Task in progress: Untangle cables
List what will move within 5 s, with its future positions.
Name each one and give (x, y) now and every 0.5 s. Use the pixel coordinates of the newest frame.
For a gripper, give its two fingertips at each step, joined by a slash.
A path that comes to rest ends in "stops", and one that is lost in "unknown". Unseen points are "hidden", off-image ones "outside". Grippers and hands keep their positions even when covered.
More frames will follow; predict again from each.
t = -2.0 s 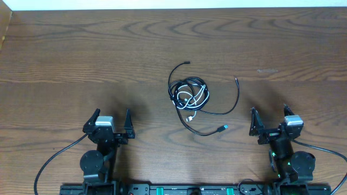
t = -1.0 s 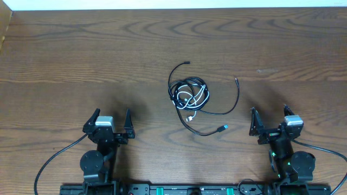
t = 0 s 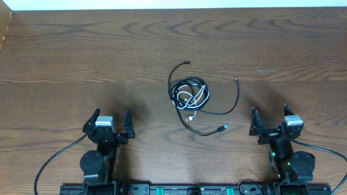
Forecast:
black cable bundle: (192, 99) (192, 99) (192, 99) (192, 99) (193, 99) (194, 99) (195, 96) (191, 95) (186, 94) (192, 92) (208, 86)
white cable: (191, 99) (191, 99) (191, 99) (191, 99) (191, 99) (191, 98) (187, 90) (188, 85) (189, 80) (192, 77) (197, 74)
robot's left gripper: (101, 110)/(128, 111) (106, 108)/(133, 110) (113, 82)/(140, 82) (145, 76)/(165, 76) (178, 89)/(190, 97) (183, 96)/(185, 97) (186, 73)/(186, 73) (187, 59)/(188, 59) (192, 56)/(193, 57) (191, 57)/(192, 57) (171, 68)/(172, 68)
robot's right gripper: (254, 110)/(282, 107) (249, 111)/(276, 106) (243, 89)/(269, 82) (238, 81)/(259, 75) (237, 82)/(258, 76) (236, 82)/(258, 76) (233, 82)/(254, 75) (215, 76)/(230, 69) (199, 80)/(207, 75) (195, 83)/(195, 83) (217, 65)/(217, 65)

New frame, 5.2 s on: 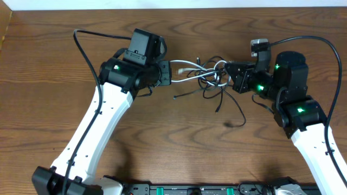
black cable bundle: (215, 83) (204, 92) (182, 97) (179, 91) (186, 89) (193, 94) (200, 102) (204, 107) stops
white cable: (200, 73) (189, 81) (173, 82) (177, 70) (183, 68) (186, 78) (188, 91) (190, 99) stops
robot's left gripper: (165, 74)/(166, 74) (146, 73)/(147, 73) (180, 30)/(181, 30) (181, 24)/(182, 24) (183, 26)/(184, 26) (174, 39)/(175, 39) (157, 77)/(158, 76) (157, 77)/(160, 77) (155, 78)/(163, 76) (155, 78)/(163, 77) (157, 82)/(166, 81)
robot's right gripper: (226, 66)/(226, 66) (230, 75)/(234, 74) (198, 82)/(206, 79) (188, 84)/(195, 79) (194, 87)/(199, 84) (188, 91)/(188, 91) (210, 90)/(211, 89) (208, 103)/(214, 102) (205, 108)/(207, 108) (206, 111)/(210, 109) (208, 108)/(215, 105)

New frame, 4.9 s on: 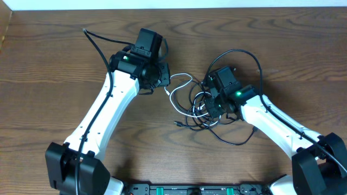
black cable bundle: (206, 109) (206, 109) (207, 108) (206, 108) (205, 108) (205, 108) (205, 108) (205, 107) (216, 98) (223, 93) (219, 94)
white cable: (190, 101) (190, 101) (193, 101) (194, 102) (194, 102) (195, 102) (195, 102) (195, 102) (206, 90) (214, 84) (210, 85)
robot's left gripper: (158, 81)/(166, 79) (158, 82)/(166, 80) (158, 82)/(166, 80) (169, 82)/(177, 81) (170, 81)/(178, 80) (170, 81)/(178, 80) (170, 80)/(178, 80) (170, 81)/(178, 80) (170, 82)/(178, 81) (193, 82)/(202, 86) (202, 76)/(211, 81)
robot's right gripper: (207, 107)/(215, 104) (209, 109)/(213, 107) (211, 111)/(211, 111) (224, 95)/(225, 94) (210, 116)/(211, 116) (215, 109)/(215, 109) (216, 96)/(222, 94) (206, 105)/(207, 105) (223, 83)/(223, 83) stops

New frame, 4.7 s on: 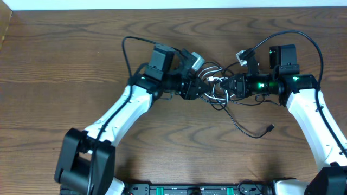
black cable bundle: (223, 93) (217, 95) (211, 96) (208, 94) (209, 94) (211, 93) (216, 93) (213, 99) (208, 103) stops
white cable: (214, 84) (208, 86) (203, 86) (202, 86) (204, 85) (208, 85) (211, 86) (207, 94) (202, 99) (201, 99) (199, 99)
robot's left gripper: (201, 82)/(210, 88) (202, 66)/(212, 69) (201, 60)/(206, 60) (176, 80)/(186, 81) (181, 88)/(189, 90) (183, 85)/(192, 86) (188, 90)/(190, 90) (197, 71)/(200, 72) (144, 77)/(151, 75) stops
robot's right gripper: (221, 84)/(221, 84) (220, 83)/(220, 83) (220, 83)/(220, 83) (227, 84)/(233, 84) (229, 86)/(236, 86) (229, 86)/(237, 86) (229, 87)/(238, 87) (217, 78)/(223, 76) (193, 86)/(200, 83) (192, 84)/(192, 84) (195, 91)/(201, 88)

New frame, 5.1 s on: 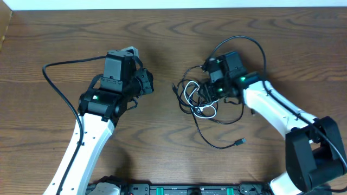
black cable bundle: (206, 102) (206, 102) (206, 102) (206, 102) (206, 102) (207, 102) (207, 100) (195, 104) (174, 91) (175, 78) (190, 79)
white cable: (199, 99) (199, 99) (205, 106) (209, 111) (209, 111) (209, 111) (207, 101) (197, 86) (180, 59) (173, 52) (162, 52)
robot's left gripper: (143, 79)/(152, 76) (143, 79)/(151, 77) (142, 79)/(153, 76) (164, 89)/(180, 86) (187, 99)/(198, 90) (187, 93)/(197, 100) (198, 94)/(199, 95) (191, 53)/(192, 53) (167, 25)/(168, 25) (157, 17)/(158, 17) (96, 16)/(97, 15)
robot's right gripper: (199, 92)/(207, 89) (206, 100)/(209, 97) (218, 58)/(218, 58) (238, 53)/(238, 53) (238, 57)/(238, 57) (238, 60)/(238, 60) (238, 61)/(238, 61) (224, 60)/(224, 60) (194, 74)/(202, 68) (185, 71)/(185, 71) (230, 79)/(230, 79)

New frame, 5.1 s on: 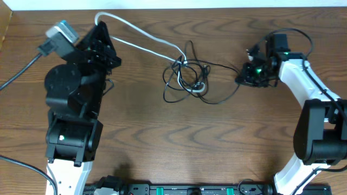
black cable bundle: (194, 79) (209, 85) (195, 91) (177, 96) (172, 101) (172, 100) (172, 98) (169, 96) (159, 93) (149, 89) (144, 93)
white cable: (160, 53) (162, 53) (159, 54) (153, 55) (152, 59) (166, 76) (169, 80) (167, 79) (164, 78) (160, 78) (152, 84)
robot's left gripper: (102, 25)/(103, 25) (102, 18)/(103, 18) (135, 33)/(136, 32) (128, 4)/(128, 4) (132, 13)/(133, 13) (128, 73)/(146, 61) (159, 74)/(160, 73) (144, 76)/(145, 75) (152, 60)/(153, 60) (129, 20)/(130, 20) (112, 31)/(113, 31)
robot's right gripper: (238, 80)/(238, 80) (276, 89)/(276, 89) (228, 69)/(243, 65) (170, 68)/(176, 54) (144, 67)/(144, 67) (177, 73)/(177, 73) (179, 74)/(179, 74) (218, 32)/(220, 32) (174, 59)/(183, 52) (168, 66)/(177, 62) (152, 75)/(165, 71)

